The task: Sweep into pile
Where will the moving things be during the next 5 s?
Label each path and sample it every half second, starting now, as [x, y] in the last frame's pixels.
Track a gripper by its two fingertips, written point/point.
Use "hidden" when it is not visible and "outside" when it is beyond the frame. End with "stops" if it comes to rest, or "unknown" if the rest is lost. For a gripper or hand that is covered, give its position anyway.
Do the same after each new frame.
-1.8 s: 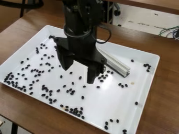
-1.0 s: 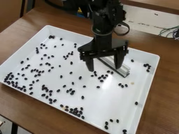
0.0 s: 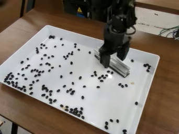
silver aluminum bar: [112, 62] [112, 62] [109, 59] [86, 52] [60, 54] [37, 58] [27, 60] [37, 61] [59, 65] [102, 78] [105, 77]
black beans: [62, 83] [62, 83] [62, 83] [62, 83] [62, 83] [62, 83] [62, 83] [63, 83] [67, 84] [77, 88] [83, 89]
black robot gripper: [106, 68]/[122, 60] [108, 71]/[120, 63] [106, 66]/[117, 60] [81, 56]/[92, 54] [54, 56]/[65, 57] [30, 60]/[40, 63] [19, 62]/[29, 67] [30, 63]/[39, 68] [52, 67]/[61, 72] [95, 80]/[105, 85] [98, 81]/[108, 86]

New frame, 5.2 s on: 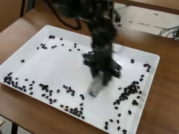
silver aluminum bar: [102, 75] [61, 59] [26, 67] [29, 67] [37, 55] [44, 49] [53, 49] [71, 56] [90, 65] [109, 75] [102, 70]
black beans: [84, 90] [84, 90] [84, 90] [84, 90] [84, 90] [85, 90] [85, 90] [87, 91] [90, 93] [92, 94] [94, 95]
black robot gripper: [95, 80]/[105, 85] [55, 66]/[66, 68] [22, 76]/[34, 73] [24, 73]/[36, 72] [31, 60]/[42, 62] [37, 51]/[47, 55] [45, 49]/[54, 55] [63, 57]/[71, 63] [81, 68]/[90, 74] [100, 78]/[109, 85] [93, 73]/[103, 80]

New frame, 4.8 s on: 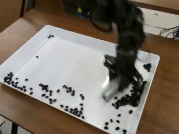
silver aluminum bar: [121, 81] [75, 54] [33, 59] [27, 65] [42, 74] [67, 81] [94, 89] [98, 88] [76, 75] [54, 68] [49, 69]
black beans: [94, 95] [94, 95] [94, 95] [94, 96] [96, 96] [100, 98] [106, 100] [108, 101] stops
black robot gripper: [112, 85]/[121, 91] [66, 56]/[76, 62] [26, 61]/[35, 66] [20, 66]/[29, 72] [35, 77]/[45, 82] [60, 83]/[70, 89] [86, 92]/[98, 97] [91, 92]/[103, 96] [70, 80]/[82, 82] [47, 72]/[59, 74] [38, 70]/[53, 71]

